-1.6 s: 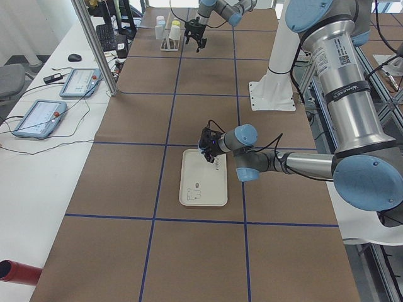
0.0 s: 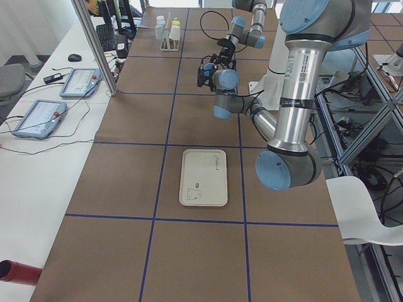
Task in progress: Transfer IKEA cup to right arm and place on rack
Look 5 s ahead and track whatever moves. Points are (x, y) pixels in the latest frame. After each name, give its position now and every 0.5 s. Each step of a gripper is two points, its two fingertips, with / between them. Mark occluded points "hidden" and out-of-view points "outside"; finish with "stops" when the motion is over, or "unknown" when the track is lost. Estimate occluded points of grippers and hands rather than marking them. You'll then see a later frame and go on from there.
light blue cup: (209, 68) (213, 66) (217, 65) (219, 65) (220, 65) (219, 66) (219, 66) (219, 66) (217, 63) (214, 55) (210, 47)
robot's left gripper: (210, 78)/(211, 77) (216, 73)/(216, 73) (220, 73)/(220, 73) (221, 74)/(221, 74) (222, 75)/(222, 74) (221, 75)/(221, 75) (221, 76)/(221, 75) (221, 76)/(221, 72) (215, 81)/(217, 66) (209, 95)/(213, 79) (203, 108)/(209, 91)
robot's right gripper: (226, 78)/(213, 73) (228, 77)/(214, 73) (228, 76)/(215, 72) (228, 75)/(215, 71) (229, 75)/(215, 71) (228, 75)/(215, 71) (227, 74)/(215, 71) (226, 75)/(216, 71) (226, 72)/(216, 69) (224, 67)/(214, 63) (216, 56)/(206, 51)

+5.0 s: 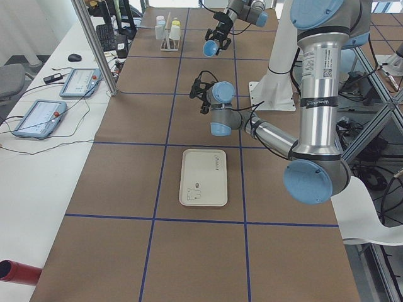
light blue cup: (211, 48) (204, 36) (196, 24) (189, 11) (186, 7) (183, 4) (180, 6) (177, 9) (176, 13) (175, 16) (174, 18)
robot's left gripper: (204, 106)/(210, 90) (197, 117)/(206, 101) stops
robot's right gripper: (217, 57)/(207, 53) (203, 43)/(194, 37) (195, 30)/(187, 24) (193, 15)/(184, 11) (188, 6)/(179, 4) (187, 6)/(179, 5) (182, 6)/(175, 5) (180, 9)/(173, 8) (179, 12)/(173, 11) (178, 14)/(172, 13) (177, 16)/(170, 15)

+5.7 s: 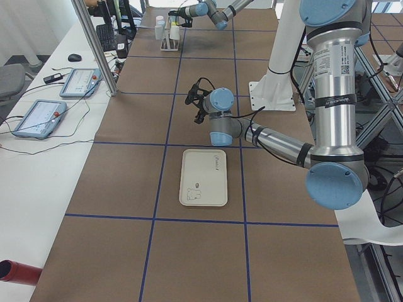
robot's left gripper: (197, 117)/(205, 101) (197, 117)/(205, 101) (197, 117)/(205, 101) (197, 118)/(205, 102) (197, 118)/(205, 102) (198, 124)/(206, 108) (190, 154)/(201, 139) (188, 206)/(196, 188) (195, 231)/(203, 210) (200, 227)/(207, 206) (207, 238)/(212, 215)
robot's right gripper: (176, 17)/(170, 17) (178, 17)/(169, 16) (178, 18)/(169, 15) (184, 20)/(174, 14) (193, 17)/(186, 10) (202, 9)/(201, 3) (210, 7)/(210, 1) stops

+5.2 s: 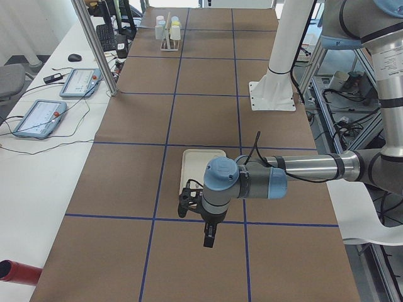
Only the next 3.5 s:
robot's left gripper: (207, 243)/(211, 218) (197, 239)/(202, 215) (196, 240)/(203, 216) (200, 246)/(205, 222) (202, 251)/(207, 226) (204, 254)/(208, 229) stops

